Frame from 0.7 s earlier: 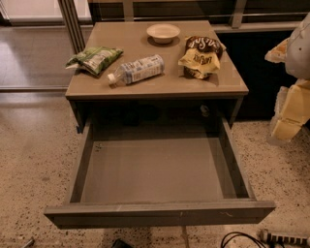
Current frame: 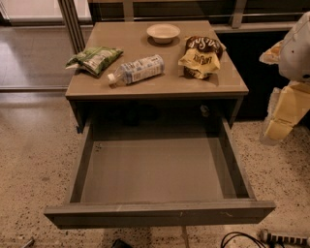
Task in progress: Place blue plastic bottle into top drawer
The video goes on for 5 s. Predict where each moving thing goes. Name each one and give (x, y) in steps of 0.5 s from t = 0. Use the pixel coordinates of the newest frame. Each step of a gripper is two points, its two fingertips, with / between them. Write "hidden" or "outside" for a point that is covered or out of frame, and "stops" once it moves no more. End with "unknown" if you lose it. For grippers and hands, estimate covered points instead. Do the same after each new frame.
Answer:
robot gripper: (267, 142)/(261, 59) (236, 130)/(229, 54) (205, 119)/(197, 48) (182, 109)/(173, 44) (168, 99)/(153, 39) (152, 89)/(134, 36) (146, 88)/(130, 40) (144, 91)/(135, 49) (141, 89)/(137, 58) (140, 86)/(138, 65) (140, 86)/(138, 64)

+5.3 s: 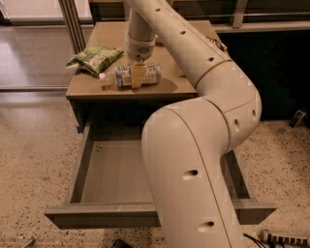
clear plastic bottle with blue label: (132, 75) (138, 71) (155, 71) (178, 101) (194, 132) (195, 136) (189, 146) (180, 156) (171, 165) stops
robot gripper: (136, 88)/(134, 65) (141, 85)/(138, 60) (157, 87)/(155, 59) (180, 117)/(176, 88) (196, 146)/(190, 122) (196, 150)/(191, 125) (190, 159)/(186, 136) (180, 168)/(179, 146) (171, 177)/(172, 155) stops

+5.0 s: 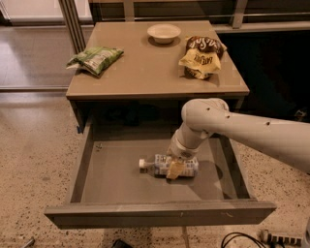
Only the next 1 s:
robot gripper: (171, 178)/(171, 156) (173, 184)/(172, 149) (175, 190)/(172, 142)

